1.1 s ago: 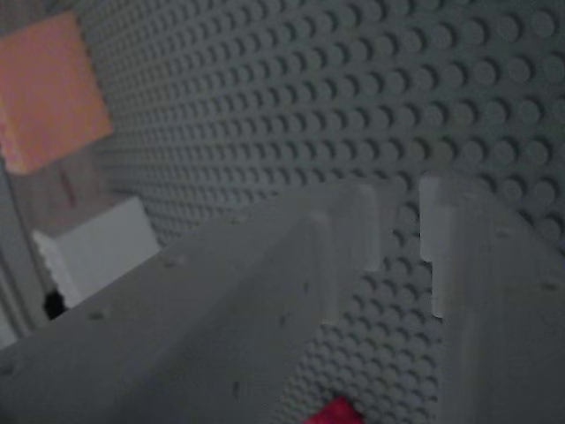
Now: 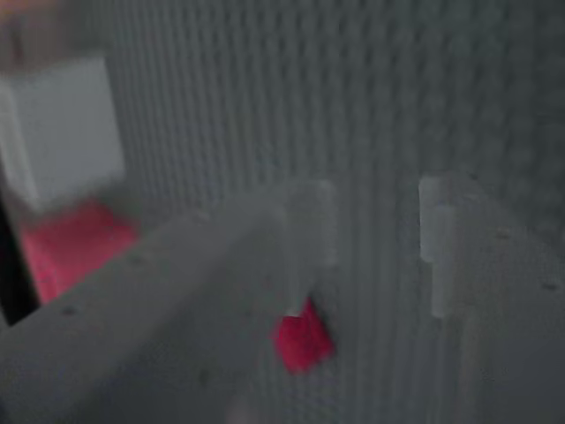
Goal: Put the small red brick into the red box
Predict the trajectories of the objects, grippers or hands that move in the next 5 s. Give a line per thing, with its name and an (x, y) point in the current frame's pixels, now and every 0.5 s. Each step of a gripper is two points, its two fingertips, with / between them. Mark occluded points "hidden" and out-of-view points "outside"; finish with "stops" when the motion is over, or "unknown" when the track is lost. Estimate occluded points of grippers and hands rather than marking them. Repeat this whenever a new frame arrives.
small red brick: (303, 335) (280, 223) (283, 153) (326, 143) (370, 134) (370, 162) (370, 189) (370, 189) (369, 190) hidden hidden
gripper: (336, 221)/(421, 219) (256, 215)/(421, 219) (205, 212)/(421, 219) (200, 212)/(421, 219) (195, 212)/(421, 219) (261, 216)/(422, 219) (327, 219)/(423, 219) (327, 219)/(423, 219) (327, 219)/(423, 219) (322, 218)/(422, 219) (329, 217)/(421, 219)

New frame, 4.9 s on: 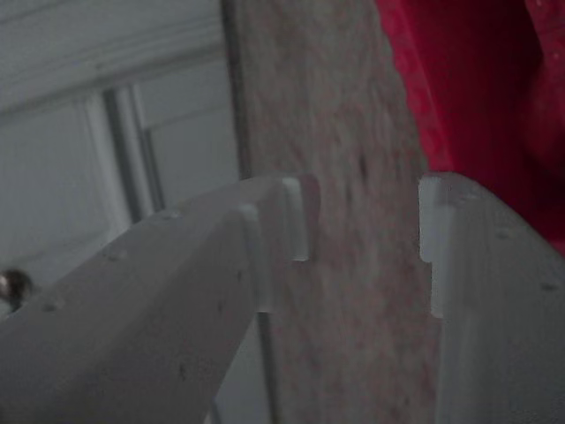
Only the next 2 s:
gripper: (317, 216)/(421, 219) (379, 219)/(421, 219) (390, 219)/(421, 219) stops

